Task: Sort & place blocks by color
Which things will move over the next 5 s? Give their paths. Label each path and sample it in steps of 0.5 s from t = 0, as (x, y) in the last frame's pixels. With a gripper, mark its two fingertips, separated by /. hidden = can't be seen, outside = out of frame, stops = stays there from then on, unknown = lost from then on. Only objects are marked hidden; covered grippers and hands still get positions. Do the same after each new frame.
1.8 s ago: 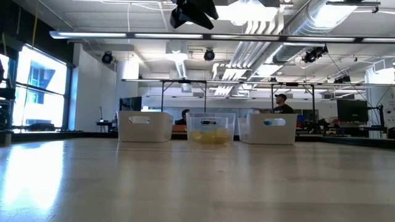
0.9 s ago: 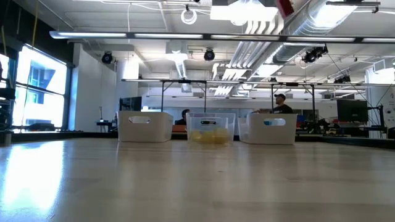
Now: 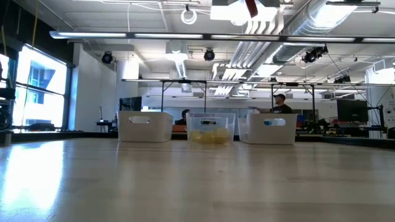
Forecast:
red block: (251, 4) (246, 6) (245, 4) (225, 24) (188, 55) (158, 87) (146, 106) hidden hidden hidden hidden
robot's left gripper: outside outside outside outside (189, 46)/(189, 46) (162, 76)/(163, 76) (149, 98)/(152, 99) (147, 103)/(152, 104) (148, 98)/(154, 99) (157, 79)/(161, 77) (158, 76)/(162, 74)
robot's right gripper: outside outside outside outside outside outside (263, 14)/(264, 25) (335, 57)/(328, 64) outside outside outside

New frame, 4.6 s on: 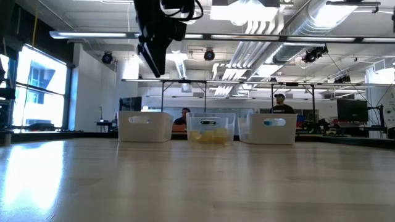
blue block: hidden hidden hidden hidden hidden (327, 117) (294, 101) (264, 91) (259, 98) (256, 104) (267, 125)
robot's left gripper: (158, 78)/(162, 76) (158, 76)/(163, 74) (158, 76)/(163, 74) (158, 77)/(163, 74) (158, 77)/(163, 74) (160, 76)/(164, 73) (157, 69)/(160, 67) (139, 66)/(141, 63) (122, 55)/(124, 47) (112, 58)/(110, 45) (107, 54)/(100, 39)
robot's right gripper: outside outside outside outside outside (353, 132)/(334, 124) (269, 102)/(264, 96) (249, 92)/(249, 88) (246, 100)/(248, 97) (244, 102)/(247, 100) (243, 102)/(249, 99)

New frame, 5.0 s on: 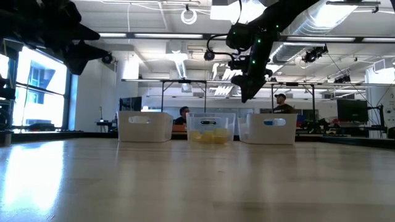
robot's left gripper: (108, 53)/(100, 39) (105, 55)/(94, 41) (106, 56)/(95, 43) (106, 59)/(95, 47) stops
robot's right gripper: (244, 102)/(249, 99) (236, 99)/(241, 100) (240, 51)/(243, 55) (254, 36)/(255, 43) (269, 41)/(267, 50) (283, 73)/(280, 81) (290, 77)/(287, 84) (299, 75)/(296, 81) (303, 73)/(300, 80) stops

